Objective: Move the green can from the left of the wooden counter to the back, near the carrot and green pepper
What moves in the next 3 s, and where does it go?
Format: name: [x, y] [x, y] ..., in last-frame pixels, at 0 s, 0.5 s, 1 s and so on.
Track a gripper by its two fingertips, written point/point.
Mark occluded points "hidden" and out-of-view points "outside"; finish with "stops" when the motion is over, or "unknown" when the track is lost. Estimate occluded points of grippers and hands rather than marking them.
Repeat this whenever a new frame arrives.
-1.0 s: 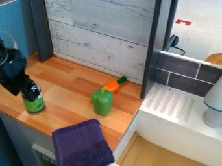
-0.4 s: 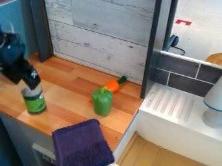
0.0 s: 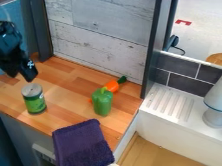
green can: [34, 99] [34, 99] [34, 99] [36, 98] [38, 96] [58, 88] [73, 78]
black robot gripper: [29, 82]/[33, 79] outside outside outside [35, 117]/[38, 114] [60, 102]/[63, 99] [77, 83]/[80, 81]

